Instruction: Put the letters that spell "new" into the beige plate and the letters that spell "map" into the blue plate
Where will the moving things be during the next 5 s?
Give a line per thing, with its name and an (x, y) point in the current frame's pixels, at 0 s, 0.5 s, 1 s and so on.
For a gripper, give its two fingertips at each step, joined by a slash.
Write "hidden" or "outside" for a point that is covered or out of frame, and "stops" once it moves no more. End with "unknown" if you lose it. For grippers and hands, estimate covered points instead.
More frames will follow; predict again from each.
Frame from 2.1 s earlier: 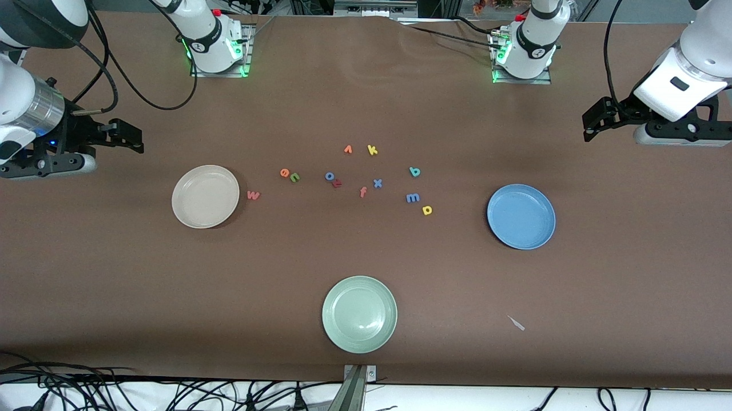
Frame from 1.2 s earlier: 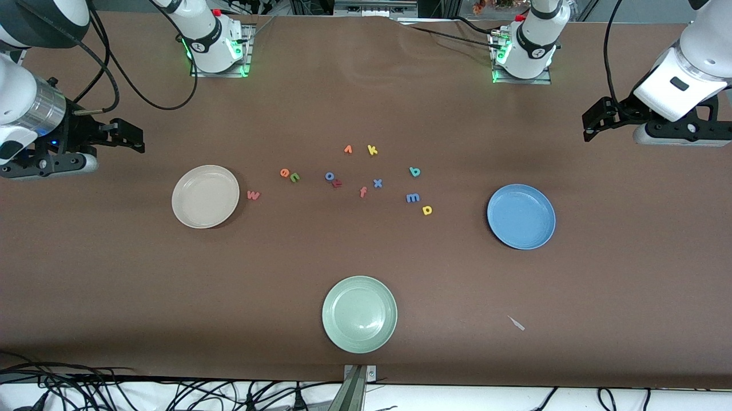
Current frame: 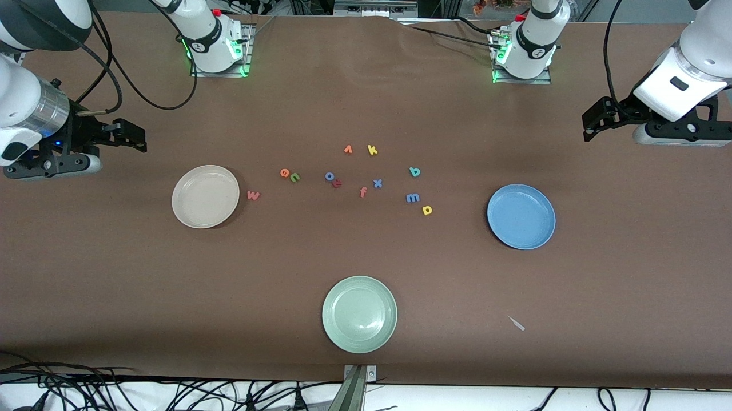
robot's left gripper: (586, 137)/(633, 139) (586, 137)/(633, 139) (586, 137)/(633, 139) (586, 137)/(633, 139) (586, 137)/(633, 139) (586, 137)/(633, 139) (586, 137)/(633, 139) (586, 137)/(632, 139) (581, 135)/(628, 137) (542, 128)/(587, 134) (491, 168)/(529, 176)
robot's right gripper: (101, 154)/(144, 148) (102, 154)/(144, 148) (102, 154)/(145, 148) (102, 154)/(145, 148) (103, 153)/(145, 148) (103, 153)/(145, 148) (103, 153)/(145, 148) (106, 156)/(149, 150) (137, 168)/(177, 161) (167, 184)/(203, 176) (193, 190)/(226, 182)

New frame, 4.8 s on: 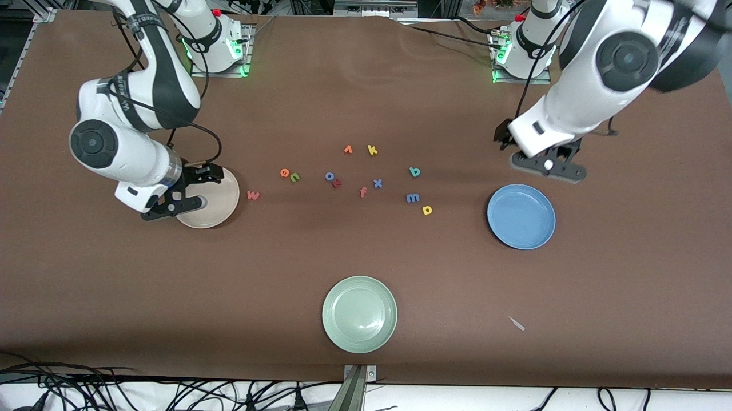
robot's left gripper: (505, 145)/(545, 155) (461, 182)/(496, 187) (421, 204)/(452, 202) (415, 208)/(436, 205) (419, 209)/(433, 207) (420, 210)/(429, 208) (421, 211)/(430, 209) (450, 206)/(459, 205) (504, 213)/(514, 213) (510, 218)/(529, 219) (470, 209)/(501, 211)
robot's right gripper: (183, 188)/(217, 180) (211, 189)/(243, 183) (227, 190)/(257, 188) (236, 192)/(265, 193) (240, 194)/(268, 194) (241, 191)/(268, 191) (242, 189)/(268, 189) (244, 189)/(269, 189) (245, 189)/(269, 189) (245, 193)/(268, 193) (249, 195)/(264, 195)

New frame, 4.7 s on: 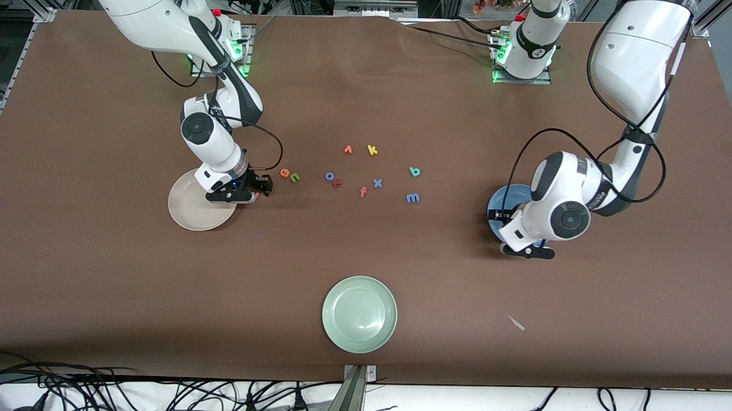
red letter w: (253, 195) (253, 196) (254, 196) (231, 198) (207, 201) stops
robot's left gripper: (495, 215)/(523, 218) (449, 204)/(480, 201) (423, 198)/(450, 185) (431, 205)/(455, 187) (420, 210)/(433, 183) (409, 211)/(415, 186) (408, 207)/(412, 186) (408, 203)/(410, 195) (413, 204)/(416, 197) (444, 208)/(450, 202) (488, 214)/(496, 210)
robot's right gripper: (246, 194)/(267, 194) (251, 195)/(263, 195) (250, 195)/(261, 195) (229, 194)/(241, 193) (195, 196)/(207, 195) (199, 194)/(221, 191) (244, 180)/(265, 181) (268, 171)/(288, 174) stops

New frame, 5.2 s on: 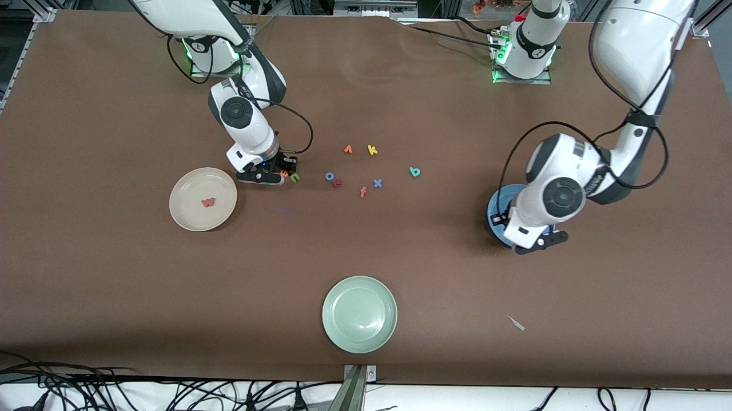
orange letter e: (285, 172) (275, 176) hidden hidden hidden (191, 186) stops
robot's left gripper: (503, 217)/(512, 215) (516, 211)/(524, 209) (497, 211)/(520, 208) (445, 190)/(476, 185) (406, 170)/(435, 164) (404, 173)/(430, 168) (408, 172)/(418, 169) (414, 174)/(422, 172) (449, 187)/(458, 187) (499, 206)/(509, 207) (521, 216)/(530, 218)
robot's right gripper: (274, 172)/(290, 173) (277, 174)/(285, 174) (239, 182)/(248, 182) (198, 187)/(210, 186) (209, 184)/(231, 184) (254, 179)/(275, 182) (284, 175)/(304, 181) (287, 175)/(305, 181) (289, 176)/(302, 181) (291, 178)/(300, 180) (249, 181)/(259, 183)

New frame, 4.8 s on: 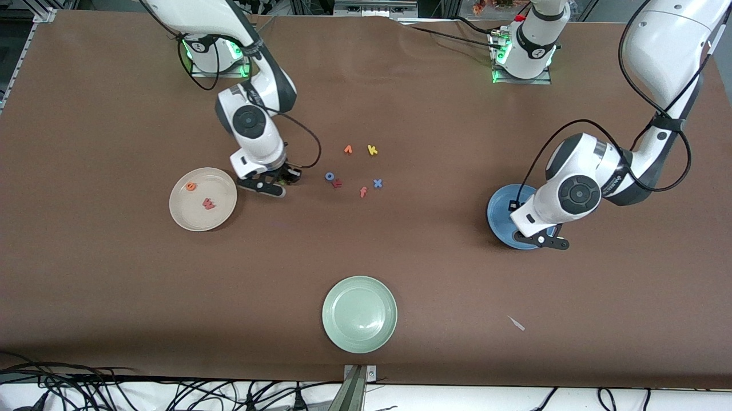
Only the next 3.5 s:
green letter n: (284, 183) hidden hidden hidden hidden (205, 193) stops
robot's left gripper: (521, 212)/(531, 214) (522, 224)/(531, 227) (520, 231)/(536, 235) (514, 222)/(549, 231) (524, 199)/(566, 208) (568, 177)/(613, 187) (579, 148)/(625, 157) (580, 148)/(625, 156)
robot's right gripper: (277, 180)/(286, 182) (219, 179)/(229, 180) (211, 174)/(233, 177) (206, 177)/(231, 179) (183, 174)/(216, 173) (137, 168)/(178, 163) (113, 154)/(157, 148) (107, 148)/(150, 143)

